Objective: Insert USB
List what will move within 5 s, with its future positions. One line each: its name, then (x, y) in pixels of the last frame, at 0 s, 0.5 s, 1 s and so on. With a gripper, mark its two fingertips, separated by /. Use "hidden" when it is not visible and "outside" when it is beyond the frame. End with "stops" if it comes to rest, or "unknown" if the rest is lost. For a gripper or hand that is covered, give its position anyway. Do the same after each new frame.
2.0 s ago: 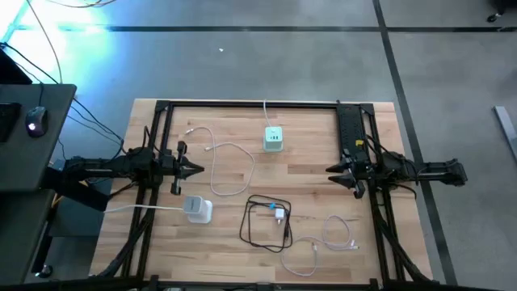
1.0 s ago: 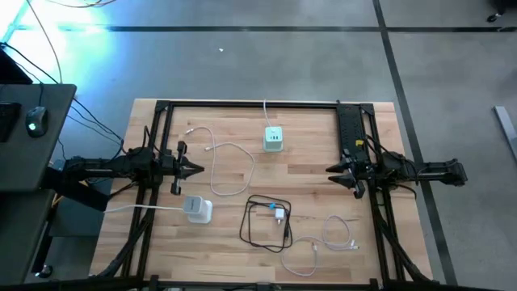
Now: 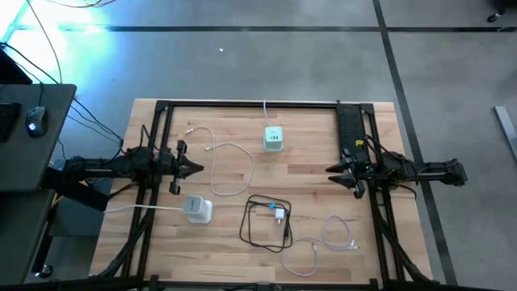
white USB cable: (226, 161) (226, 161) (226, 161) (226, 161) (226, 161) (226, 161) (226, 161) (229, 162) (239, 165) (253, 171) (259, 176)
robot's left gripper: (204, 169)/(204, 169) (199, 132)/(199, 132) (211, 127)/(211, 127) (198, 126)/(201, 129) (182, 127)/(187, 132) (182, 130)/(186, 135) (185, 132)/(186, 133) (205, 128)/(205, 128) (244, 137)/(244, 137) (259, 162)/(259, 162) (265, 179)/(265, 179)
robot's right gripper: (327, 178)/(325, 171) (327, 178)/(325, 170) (327, 178)/(325, 170) (327, 178)/(325, 170) (327, 178)/(325, 170) (327, 178)/(325, 170) (327, 178)/(325, 170) (327, 177)/(326, 169) (333, 172)/(331, 165) (323, 167)/(322, 160) (290, 179)/(287, 169)

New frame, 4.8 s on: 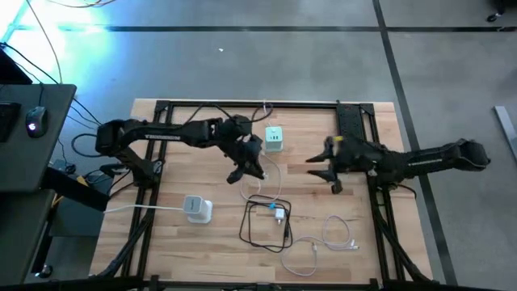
robot's right gripper: (306, 171)/(304, 163) (275, 190)/(270, 179) (269, 184)/(266, 177) (267, 187)/(263, 179) (264, 187)/(261, 180) (265, 185)/(262, 178) (266, 183)/(264, 180) (265, 182)/(264, 180) (265, 177)/(265, 177) (266, 174)/(266, 174) (269, 186)/(265, 178)

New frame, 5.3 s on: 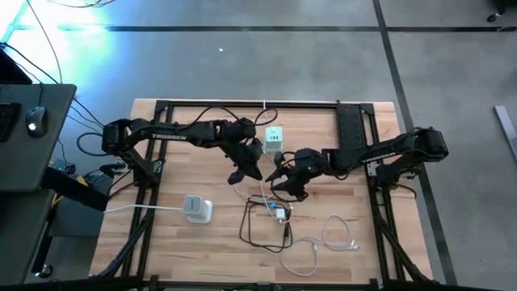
white USB cable: (262, 187) (262, 187) (261, 186) (257, 180) (259, 174) (270, 183) stops
robot's left gripper: (261, 179)/(261, 179) (265, 182)/(265, 182) (262, 187)/(262, 187) (262, 186)/(262, 186) (273, 180)/(273, 180) (284, 177)/(283, 181) (285, 179)/(284, 186) (284, 182)/(284, 184) (284, 176)/(283, 183) (286, 172)/(285, 179) (285, 174)/(285, 174)
robot's right gripper: (270, 189)/(266, 182) (291, 204)/(285, 199) (293, 211)/(287, 207) (285, 200)/(285, 199) (288, 186)/(288, 186) (288, 185)/(288, 185) (283, 184)/(283, 184) (283, 178)/(283, 178) (284, 176)/(284, 176) stops

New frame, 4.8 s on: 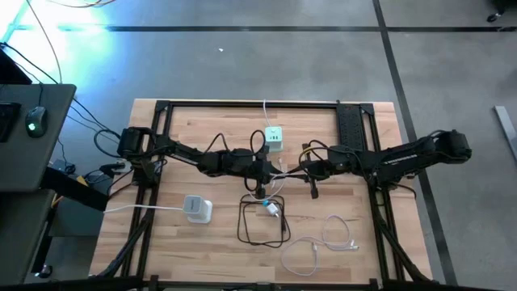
robot's left gripper: (285, 175)/(285, 176) (284, 174)/(284, 175) (286, 168)/(286, 180) (288, 173)/(288, 180) (288, 175)/(288, 177) (287, 171)/(287, 171) (275, 154)/(275, 154) (267, 152)/(267, 152) stops
robot's right gripper: (285, 175)/(285, 175) (284, 174)/(284, 174) (285, 176)/(285, 176) (284, 176)/(284, 176) (284, 176)/(284, 176) (284, 172)/(284, 171) (284, 163)/(287, 154) (272, 158)/(275, 154) (269, 162)/(272, 155) (270, 158)/(274, 150) (265, 155)/(270, 148)

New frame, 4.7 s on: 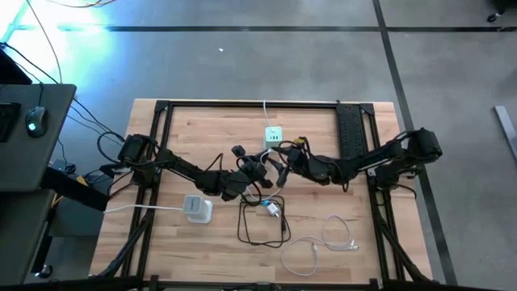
robot's left gripper: (269, 150)/(269, 150) (268, 151)/(268, 151) (269, 154)/(269, 154) (268, 153)/(268, 153) (270, 156)/(270, 156) (270, 157)/(270, 157) (268, 156)/(269, 156) (256, 149)/(257, 151) (254, 152)/(255, 155) (269, 183)/(269, 187) (268, 190)/(267, 193)
robot's right gripper: (266, 157)/(271, 148) (266, 154)/(269, 150) (267, 154)/(268, 152) (268, 153)/(268, 153) (266, 160)/(271, 152) (268, 158)/(269, 156) (272, 154)/(272, 154) (278, 148)/(278, 148) (277, 158)/(277, 158) (274, 194)/(274, 194) (270, 202)/(270, 202)

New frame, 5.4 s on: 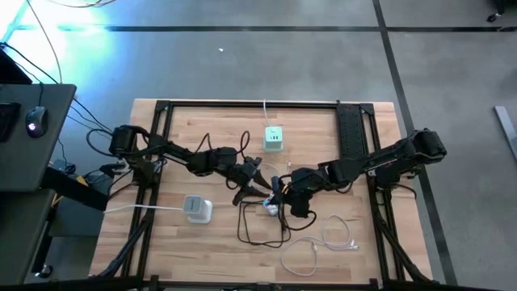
robot's left gripper: (271, 190)/(268, 196) (271, 195)/(269, 200) (270, 198)/(270, 198) (272, 196)/(272, 196) (275, 191)/(275, 191) (276, 186)/(276, 186) (276, 191)/(276, 191) (275, 193)/(275, 193) (276, 191)/(276, 191) stops
robot's right gripper: (271, 204)/(271, 204) (270, 201)/(270, 201) (270, 202)/(270, 202) (270, 198)/(269, 196) (281, 194)/(279, 187) (281, 189)/(282, 182) (278, 190)/(278, 183) (277, 190)/(277, 182) (275, 197)/(275, 189) (276, 197)/(275, 189) (274, 193)/(274, 185)

